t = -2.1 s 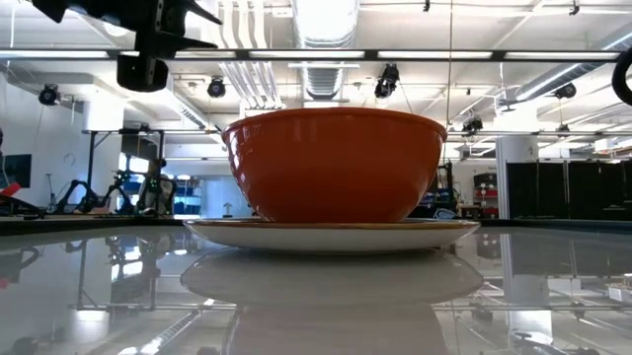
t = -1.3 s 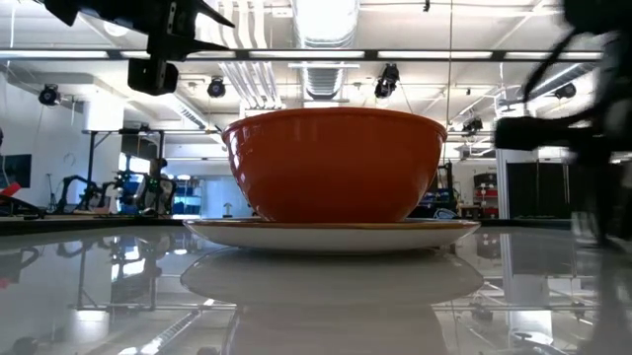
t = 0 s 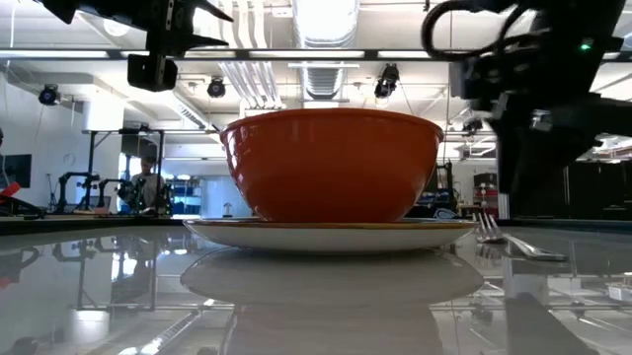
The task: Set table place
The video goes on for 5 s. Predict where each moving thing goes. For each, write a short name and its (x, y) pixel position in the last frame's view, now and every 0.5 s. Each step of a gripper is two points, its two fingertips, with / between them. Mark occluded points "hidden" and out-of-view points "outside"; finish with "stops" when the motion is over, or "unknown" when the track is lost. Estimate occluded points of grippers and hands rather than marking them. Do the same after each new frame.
silver fork: (517, 243) (517, 243) (517, 243) (517, 243) (501, 241) (485, 239) (478, 239) (478, 239) (484, 239) (490, 239) (490, 239)
robot's right gripper: (513, 200)/(502, 193) (589, 229)/(597, 229) (539, 226)/(539, 226) (522, 227)/(522, 227) (517, 242)/(517, 242) (487, 234)/(488, 234) (509, 239)/(509, 239) (523, 231)/(523, 231) (521, 245)/(521, 245) (532, 225)/(532, 225) (544, 233)/(544, 233)

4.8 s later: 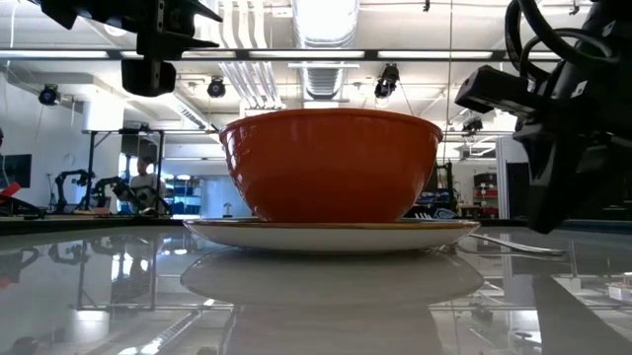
robot's right gripper: (537, 227)/(537, 227) (546, 235)/(546, 235) (544, 234)/(544, 234) (537, 236)/(538, 236) (539, 241)/(539, 241) (525, 250)/(525, 250) (548, 230)/(548, 230) (566, 256)/(566, 256) (557, 250)/(557, 250) (532, 242)/(532, 242) (519, 235)/(519, 235)

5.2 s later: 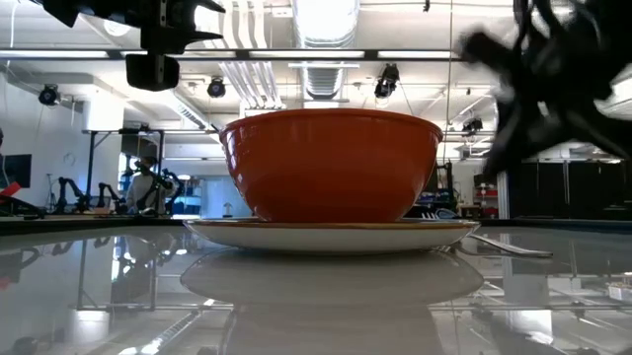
robot's left gripper: (219, 34)/(220, 15) (221, 25)/(223, 5) outside outside outside (142, 9)/outside (161, 81)/(156, 67) (160, 113)/(157, 100) (161, 123)/(158, 111) stops
robot's right gripper: (488, 183)/(488, 183) outside outside outside outside outside (530, 5)/(530, 5) (530, 90)/(530, 90) (532, 101)/(532, 101) stops

